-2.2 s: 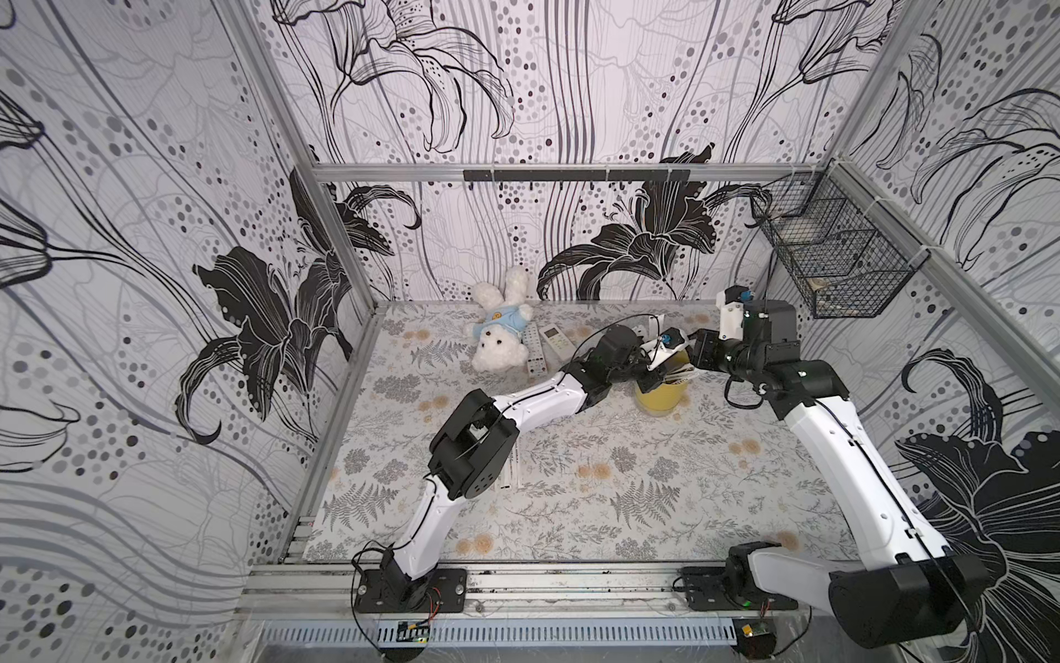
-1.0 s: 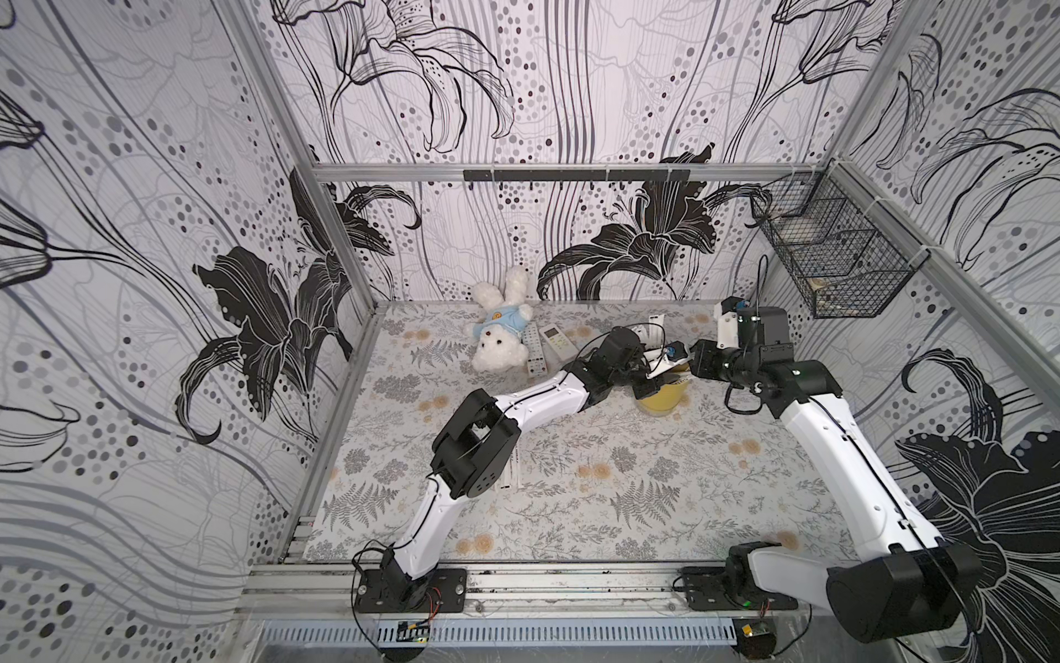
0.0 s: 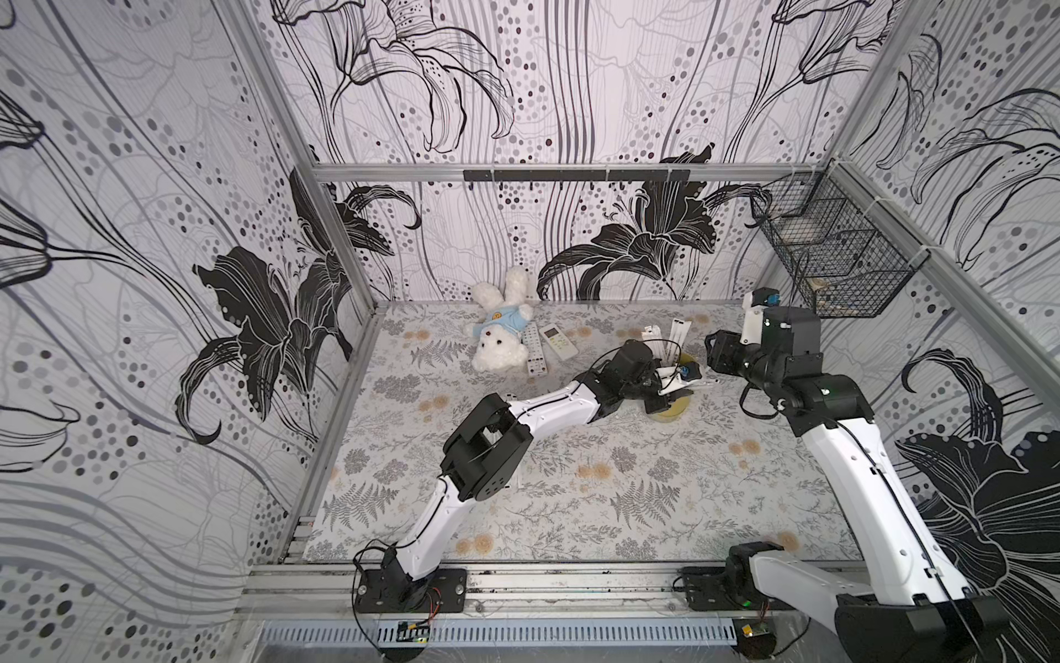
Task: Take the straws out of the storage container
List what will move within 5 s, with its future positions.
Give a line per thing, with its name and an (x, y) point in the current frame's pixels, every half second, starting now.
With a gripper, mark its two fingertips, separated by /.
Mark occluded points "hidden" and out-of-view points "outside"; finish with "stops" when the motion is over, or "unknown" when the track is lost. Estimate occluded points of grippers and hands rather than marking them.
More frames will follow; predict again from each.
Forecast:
white wrapped straw: hidden hidden hidden (674, 381) (674, 381) (674, 381) (673, 380) (669, 371) (663, 354) (571, 383) (501, 418)
robot's left gripper: (685, 380)/(687, 389) (681, 381)/(683, 389) (682, 380)/(683, 382) (683, 361)/(687, 369) (674, 366)/(680, 379) (670, 367)/(676, 380) (677, 365)/(679, 367) (679, 352)/(680, 354) (675, 317)/(676, 319) (604, 343)/(605, 344) (515, 386)/(517, 387)
robot's right gripper: (707, 337)/(729, 341) (701, 338)/(722, 342) (698, 338)/(718, 341) (696, 338)/(716, 341) (697, 337)/(716, 340) (696, 338)/(715, 341) (696, 338)/(714, 341) (697, 335)/(716, 338) (692, 326)/(709, 327) (618, 359)/(630, 352) (578, 379)/(590, 374)

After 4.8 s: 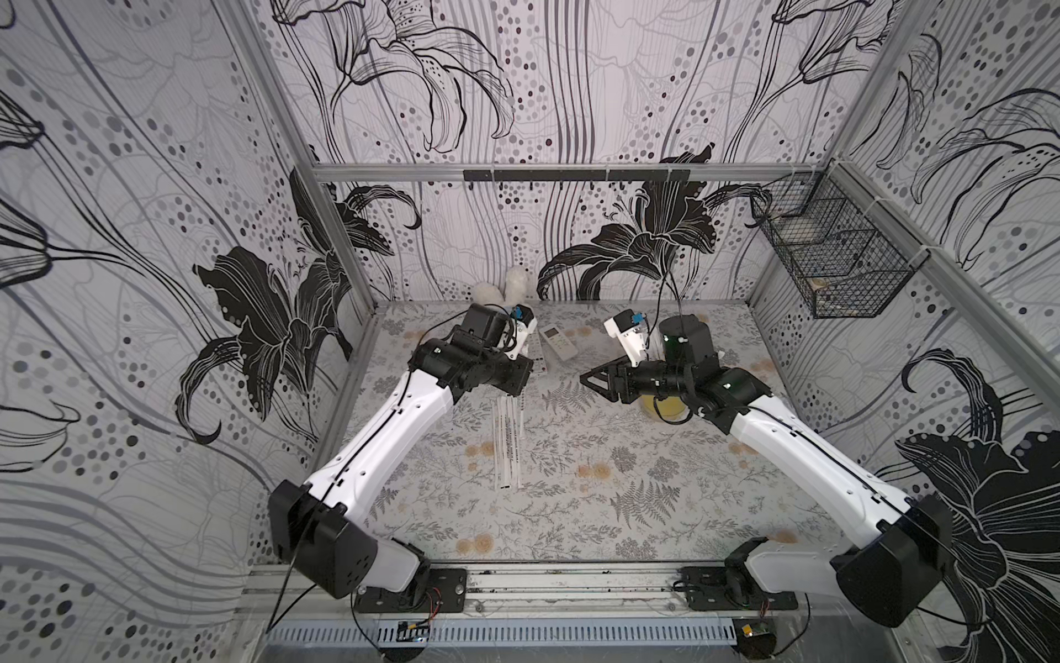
white wrapped straw: (505, 404) (499, 443) stops
robot's left gripper: (528, 371)/(529, 372) (518, 409)/(520, 410) (512, 404)/(520, 405) (504, 401)/(514, 402) (539, 366)/(550, 370) (606, 371)/(621, 389) (611, 366)/(626, 384) (613, 367)/(628, 385) stops
robot's right gripper: (582, 379)/(593, 372) (575, 383)/(587, 379) (572, 386)/(584, 382) (576, 384)/(589, 380) (614, 350)/(630, 347) (656, 334)/(671, 333) (658, 342)/(669, 342) (655, 345)/(666, 344) (657, 345)/(665, 345) (662, 344)/(663, 344) (664, 341)/(674, 341)

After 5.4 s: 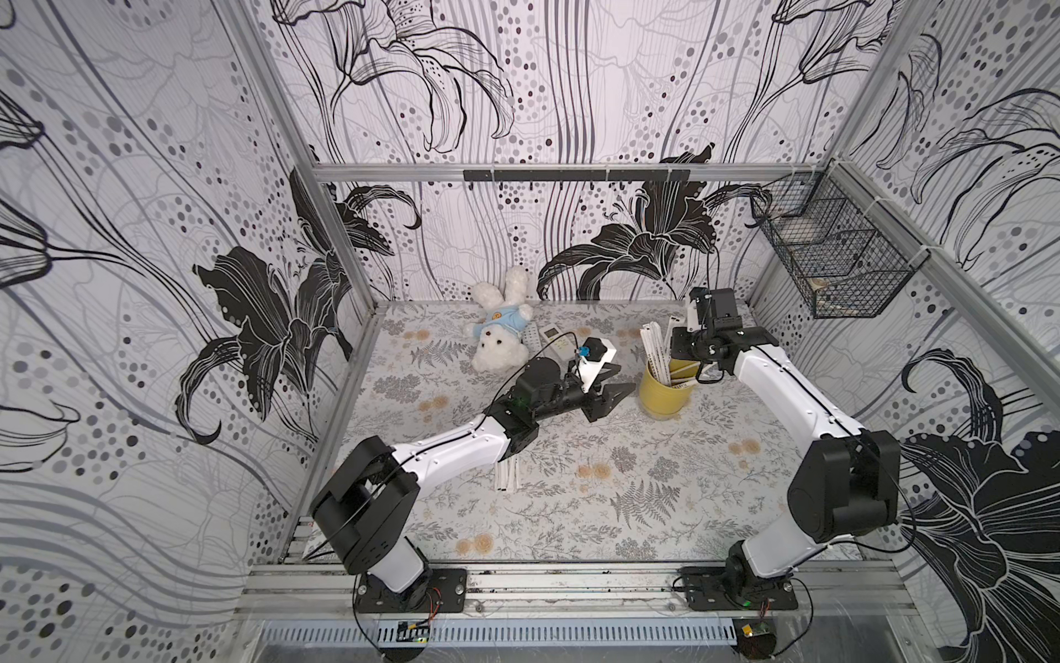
white wrapped straw: (666, 365) (666, 365) (666, 365) (666, 365) (672, 360) (696, 329) (660, 297) (581, 340) (504, 428) (504, 434) (504, 441)
robot's left gripper: (621, 369)/(634, 386) (622, 370)/(635, 387) (622, 373)/(635, 390) (623, 373)/(636, 390) (624, 374)/(637, 390) (625, 368)/(638, 384) (599, 367)/(615, 382) (535, 396)/(555, 403) (498, 420)/(518, 422) stops
robot's right gripper: (674, 339)/(684, 340) (672, 337)/(678, 338) (669, 338)/(676, 339) (666, 338)/(672, 339) (678, 329)/(680, 329) (706, 306)/(708, 306) (686, 253)/(687, 253) (539, 346)/(539, 346) (507, 396)/(508, 396) (504, 406)/(508, 406) (504, 407)/(512, 409)

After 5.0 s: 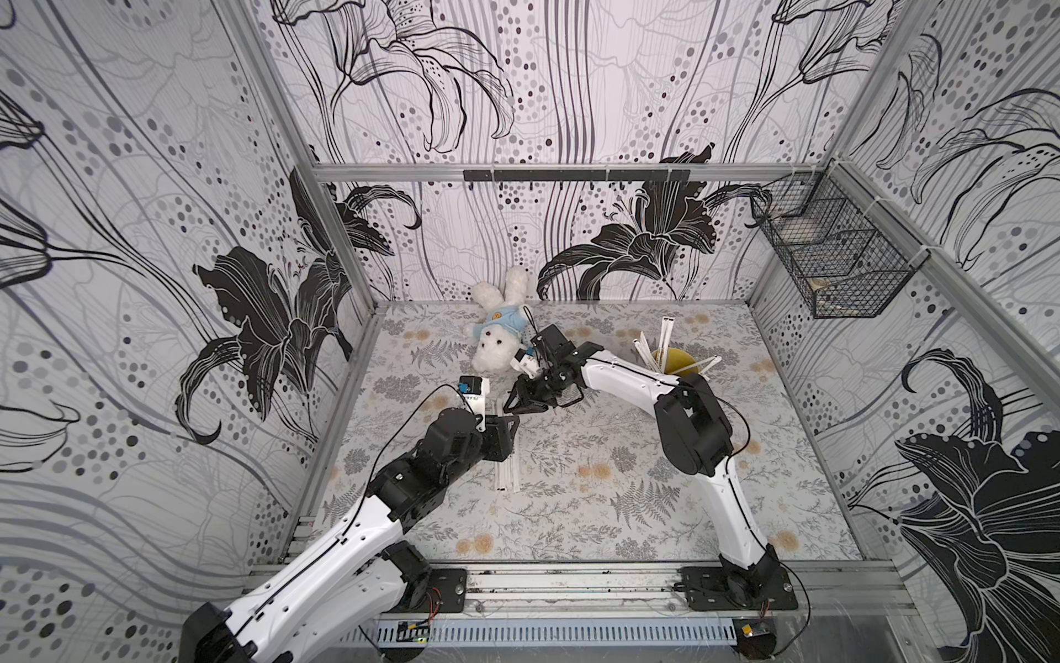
white wrapped straw: (658, 371) (658, 371) (658, 371) (658, 371) (658, 371) (658, 371) (661, 373) (661, 372) (654, 365) (614, 379) (554, 409)
robot's left gripper: (500, 419)/(520, 421) (533, 399)/(551, 403) (631, 327)/(647, 333) (645, 328)/(659, 333) (631, 331)/(645, 336) (640, 363)/(655, 376) (647, 369)/(662, 382) (662, 371)/(664, 373) (658, 348)/(659, 349) (598, 330)/(599, 331) (521, 388)/(522, 389)
robot's right gripper: (504, 407)/(512, 409) (546, 336)/(555, 334) (641, 319)/(652, 319) (668, 331)/(678, 331) (675, 332)/(684, 333) (673, 338)/(683, 339) (676, 337)/(686, 337) (679, 337)/(689, 337) (682, 336)/(692, 337) (680, 333)/(689, 332) (646, 344)/(654, 343)

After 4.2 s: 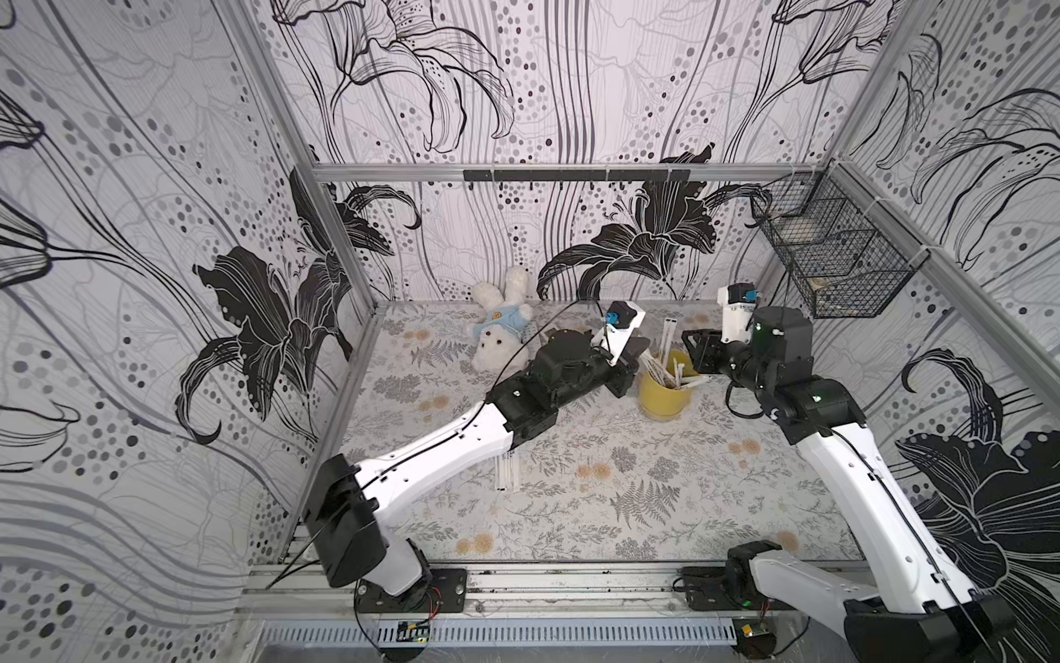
yellow cup: (667, 386) (667, 386) (667, 386) (667, 386) (667, 386) (667, 386) (667, 386) (665, 386) (639, 390) (626, 394) (624, 394)
white wrapped straw: (649, 361) (590, 391) (531, 421) (495, 442) (493, 449) stops
white wrapped straw: (664, 356) (664, 356) (664, 356) (664, 356) (664, 356) (664, 356) (664, 356) (662, 356) (637, 360) (623, 364) (620, 366)
robot's left gripper: (646, 341)/(647, 342) (560, 351)/(561, 352) (514, 401)/(515, 401) (508, 397)/(512, 398) (491, 387)/(507, 389) (484, 371)/(498, 371) (510, 363)/(521, 364) (548, 371)/(559, 374) (561, 370)/(573, 374) (594, 364)/(610, 372) (620, 340)/(635, 346)
robot's right gripper: (684, 334)/(694, 334) (671, 334)/(679, 334) (635, 357)/(642, 355) (630, 364)/(637, 363) (632, 364)/(639, 363) (708, 349)/(715, 350) (730, 353)/(732, 354) (695, 357)/(697, 358) (663, 375)/(665, 376) (664, 371)/(669, 373) (675, 367)/(682, 369)

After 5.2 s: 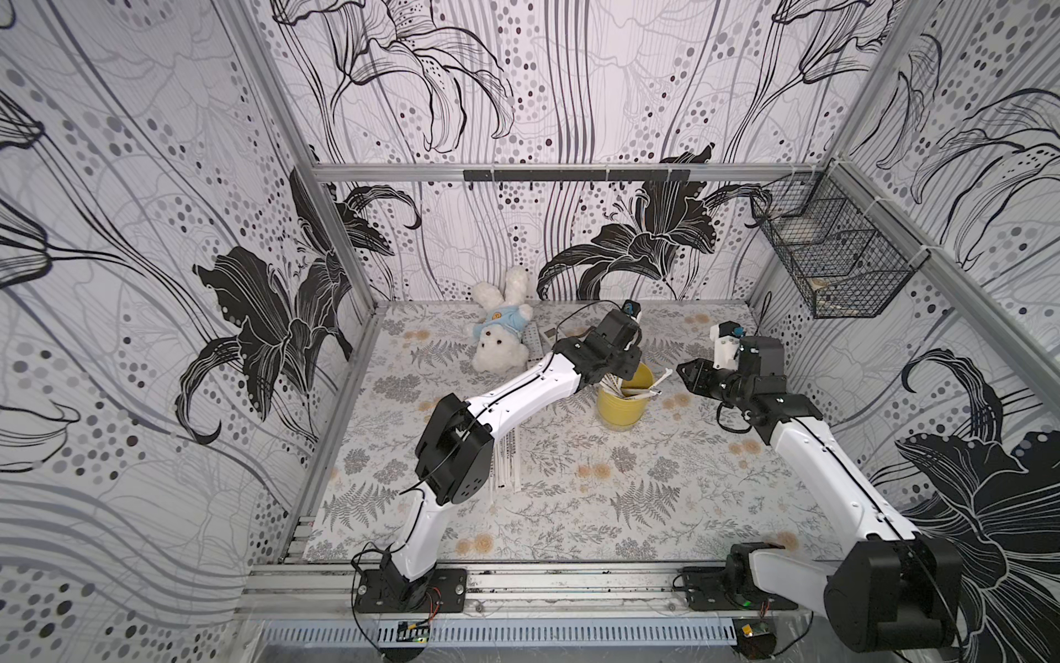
robot's left gripper: (615, 347)/(628, 353) (613, 345)/(625, 349) (613, 340)/(624, 344) (613, 343)/(620, 346) (614, 342)/(621, 344) (609, 335)/(618, 338) (610, 339)/(619, 342) (612, 340)/(622, 343) (612, 339)/(621, 342) (617, 341)/(620, 342) (621, 324)/(622, 325)

